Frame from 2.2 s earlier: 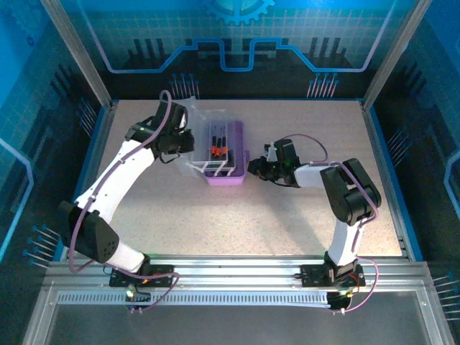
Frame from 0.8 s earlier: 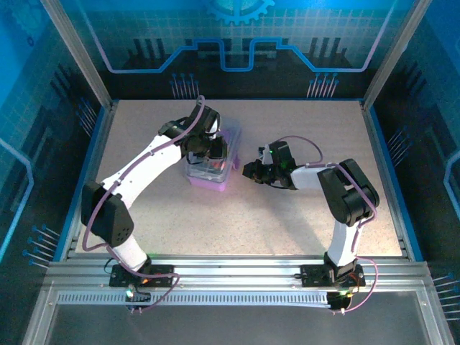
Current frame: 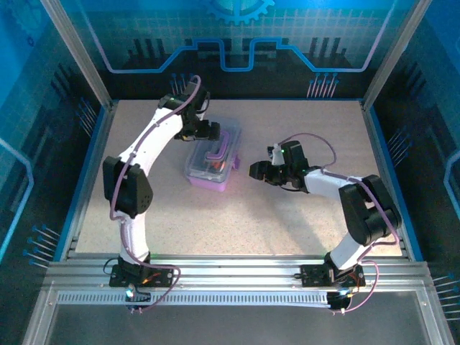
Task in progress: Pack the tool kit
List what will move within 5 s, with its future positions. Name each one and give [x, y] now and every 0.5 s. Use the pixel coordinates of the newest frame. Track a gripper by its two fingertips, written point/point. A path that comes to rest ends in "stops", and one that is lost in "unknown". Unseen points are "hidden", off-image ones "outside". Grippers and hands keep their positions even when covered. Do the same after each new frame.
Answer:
purple toolbox with clear lid: [214, 154] [213, 154] [210, 156] [208, 160] stops
robot's left gripper: [188, 136]/[213, 138] [190, 148]/[212, 149] [191, 153]/[209, 152] [188, 161]/[205, 158] [189, 163]/[206, 161] [185, 163]/[202, 159] stops
robot's right gripper: [249, 172]/[257, 176] [251, 175]/[260, 178] [249, 175]/[258, 179] [245, 170]/[254, 176] [243, 167]/[252, 173] [237, 163]/[245, 170] [230, 160]/[235, 167] [229, 158]/[234, 166] [228, 158]/[232, 167] [232, 158]/[234, 166] [233, 155]/[235, 161]

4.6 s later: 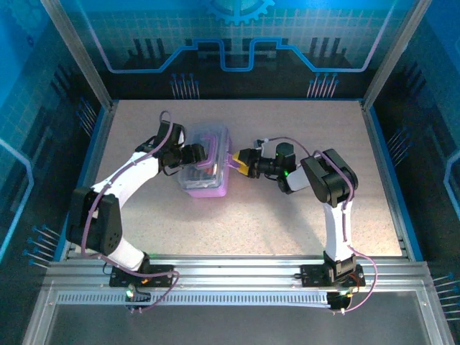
robot's left gripper: [184, 162]/[201, 158] [186, 161]/[203, 158] [188, 161]/[206, 158] [190, 162]/[207, 160] stops

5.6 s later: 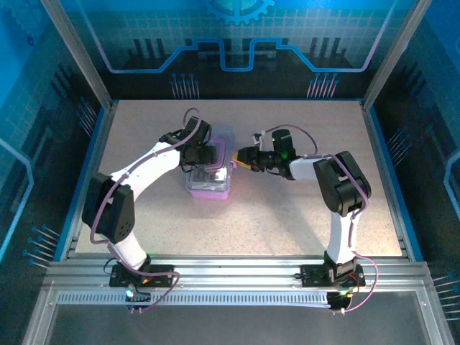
purple toolbox with clear lid: [211, 162] [211, 162] [211, 162] [211, 162] [211, 162] [211, 162] [211, 162] [213, 162] [223, 164] [231, 167] [233, 168]
robot's left gripper: [191, 162]/[210, 161] [192, 162]/[210, 161] [192, 162]/[210, 161] [192, 162]/[210, 161] [192, 162]/[210, 161] [192, 162]/[210, 161] [192, 162]/[210, 161] [193, 162]/[211, 161] [207, 162]/[225, 161] [212, 170]/[236, 167] [205, 164]/[232, 164]
robot's right gripper: [233, 158]/[238, 162] [235, 163]/[239, 167] [233, 158]/[236, 162] [236, 155]/[238, 160] [244, 161]/[245, 162] [236, 168]/[237, 168] [234, 168]/[235, 168] [234, 168]/[234, 168] [277, 171]/[278, 172] [288, 173]/[291, 175] [286, 166]/[300, 173]

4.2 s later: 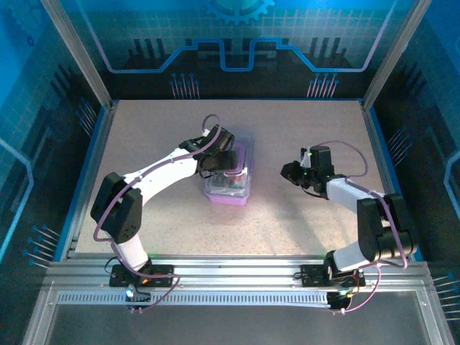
robot's left gripper: [212, 164]/[230, 163] [212, 170]/[238, 168] [192, 156]/[220, 157] [161, 176]/[188, 178] [137, 175]/[164, 172] [146, 158]/[171, 157] stops
robot's right gripper: [282, 171]/[283, 172] [289, 173]/[293, 176] [285, 158]/[303, 165] [283, 166]/[304, 161] [279, 168]/[301, 157] [283, 167]/[307, 158] [285, 169]/[308, 158] [284, 173]/[307, 162] [289, 167]/[313, 160] [296, 161]/[320, 157] [295, 163]/[318, 158]

